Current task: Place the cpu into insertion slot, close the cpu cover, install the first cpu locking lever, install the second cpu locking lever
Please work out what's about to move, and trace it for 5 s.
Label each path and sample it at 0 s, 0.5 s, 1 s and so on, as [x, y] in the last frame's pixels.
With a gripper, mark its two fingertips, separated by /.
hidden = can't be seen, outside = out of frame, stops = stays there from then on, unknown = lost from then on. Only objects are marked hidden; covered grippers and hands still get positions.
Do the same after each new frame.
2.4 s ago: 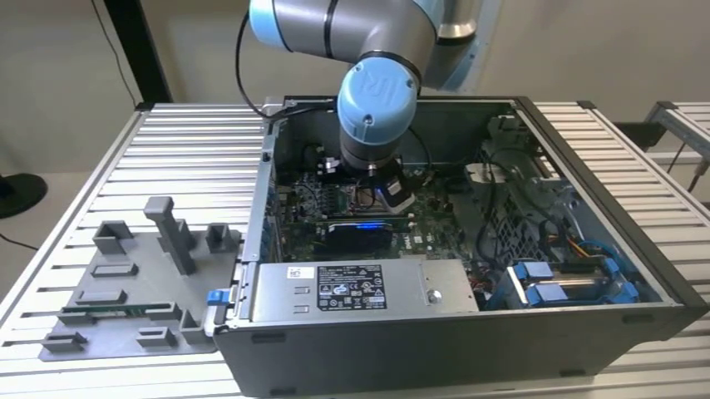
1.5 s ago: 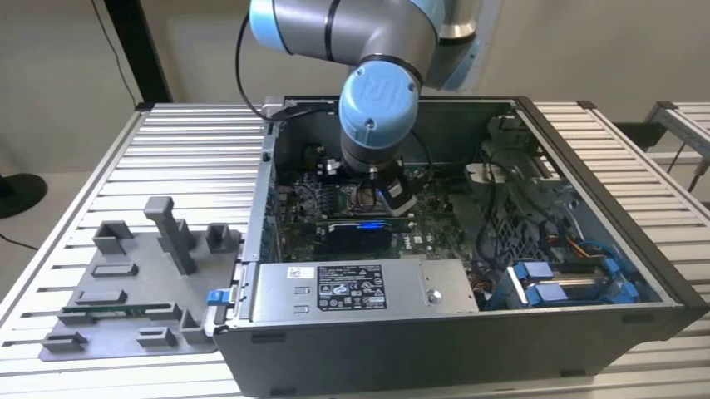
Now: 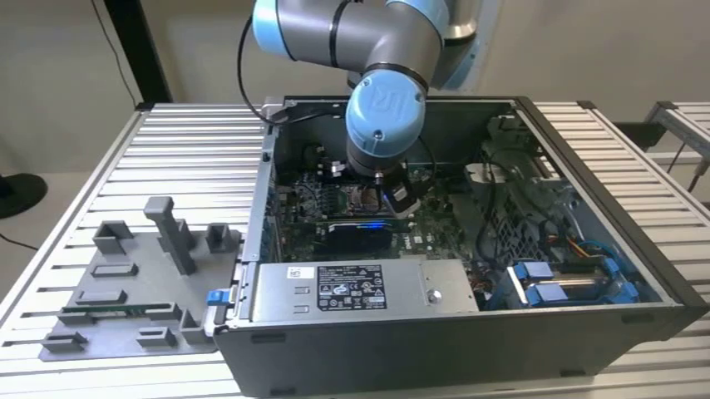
gripper: [366, 182]/[366, 182] [370, 179]/[370, 179] [370, 173]/[370, 173] [367, 171]/[367, 171] [362, 175]/[362, 175] [358, 177]/[358, 177] [356, 174]/[356, 174] [355, 172]/[355, 172] [353, 173]/[353, 173] [350, 182]/[350, 182] [352, 180]/[352, 180]

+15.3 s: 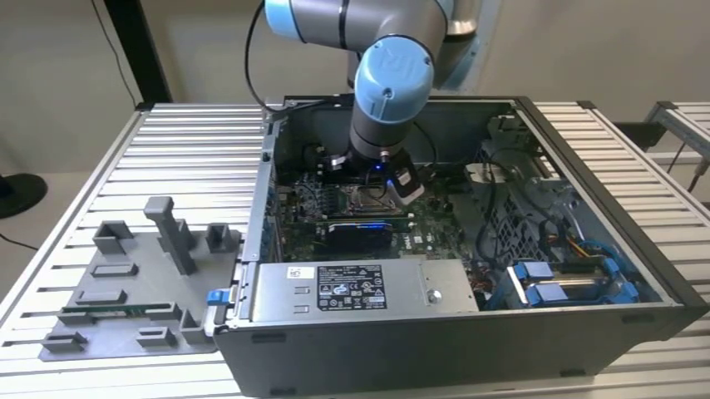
gripper: [364, 181]/[364, 181] [368, 181]/[368, 181] [370, 181]/[370, 181] [372, 181]/[372, 181] [374, 182]/[374, 182] [377, 176]/[377, 176] [377, 171]/[377, 171] [374, 169]/[374, 169] [369, 172]/[369, 172] [368, 167]/[368, 167] [369, 157]/[369, 157]

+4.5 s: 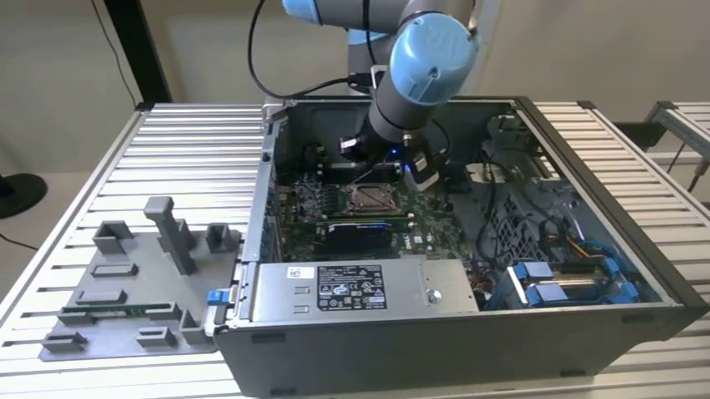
gripper: [368, 167]/[368, 167] [369, 157]/[369, 157] [369, 155]/[369, 155] [369, 163]/[369, 163] [370, 170]/[370, 170] [375, 169]/[375, 169] [368, 162]/[368, 162] [367, 161]/[367, 161] [358, 165]/[358, 165] [347, 168]/[347, 168] [340, 166]/[340, 166]

